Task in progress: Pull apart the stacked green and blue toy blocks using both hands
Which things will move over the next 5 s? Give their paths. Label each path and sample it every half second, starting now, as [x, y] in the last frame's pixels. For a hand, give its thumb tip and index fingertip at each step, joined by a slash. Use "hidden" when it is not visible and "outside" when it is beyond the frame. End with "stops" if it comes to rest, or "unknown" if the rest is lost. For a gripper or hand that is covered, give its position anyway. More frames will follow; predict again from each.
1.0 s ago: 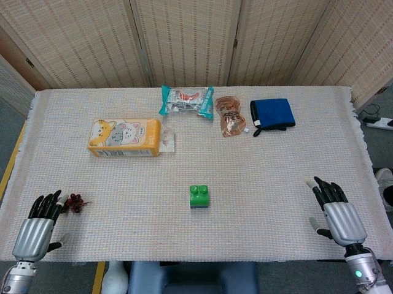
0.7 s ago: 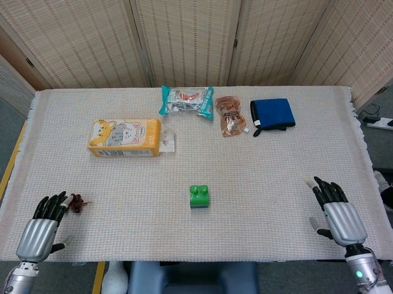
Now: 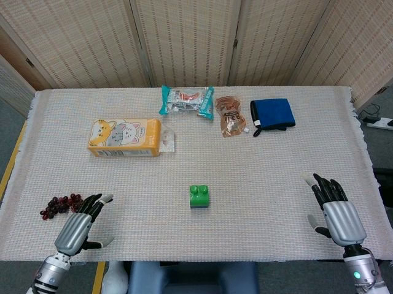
green toy block: [199, 195] [199, 195] [199, 195] [199, 195] [199, 195] [198, 193] [190, 190] [182, 189] [179, 185] stops
blue toy block: [200, 198] [200, 198] [200, 198] [200, 198] [200, 198] [199, 195] [192, 193] [186, 194] [184, 189] stops
left robot hand: [114, 238]/[113, 195] [152, 216]/[150, 176] [177, 217]/[178, 178] [190, 212]/[190, 175] [194, 208]/[195, 173] [195, 205]/[193, 180] [187, 203]/[183, 179] [179, 203]/[175, 179] [176, 198]/[172, 174] stops
right robot hand: [308, 214]/[303, 175] [312, 212]/[309, 172] [313, 211]/[310, 171] [317, 208]/[314, 168] [319, 207]/[317, 167] [317, 207]/[314, 168] [308, 207]/[305, 170] [275, 204]/[273, 171] [220, 202]/[218, 172] [201, 206]/[197, 175] [193, 205]/[188, 174]

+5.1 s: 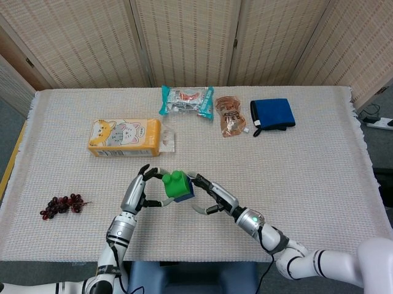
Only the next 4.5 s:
green toy block: [176, 184] [179, 188] [179, 187] [178, 183] [173, 179] [158, 193] [156, 199] [157, 201] stops
blue toy block: [182, 189] [185, 192] [185, 192] [185, 191] [193, 192] [222, 190] [238, 193] [239, 197] stops
left robot hand: [174, 198]/[170, 175] [176, 202]/[172, 178] [177, 201]/[172, 177] [175, 197]/[171, 172] [170, 193]/[166, 169] [157, 205]/[153, 183] [154, 211]/[151, 189] [155, 212]/[153, 192] [156, 209]/[152, 175] [123, 210]/[123, 172]
right robot hand: [192, 205]/[187, 173] [187, 205]/[184, 175] [183, 203]/[183, 177] [183, 202]/[183, 177] [191, 202]/[190, 178] [222, 201]/[216, 178] [239, 203]/[232, 182] [241, 207]/[234, 187] [242, 209]/[231, 180] [275, 201]/[261, 167]

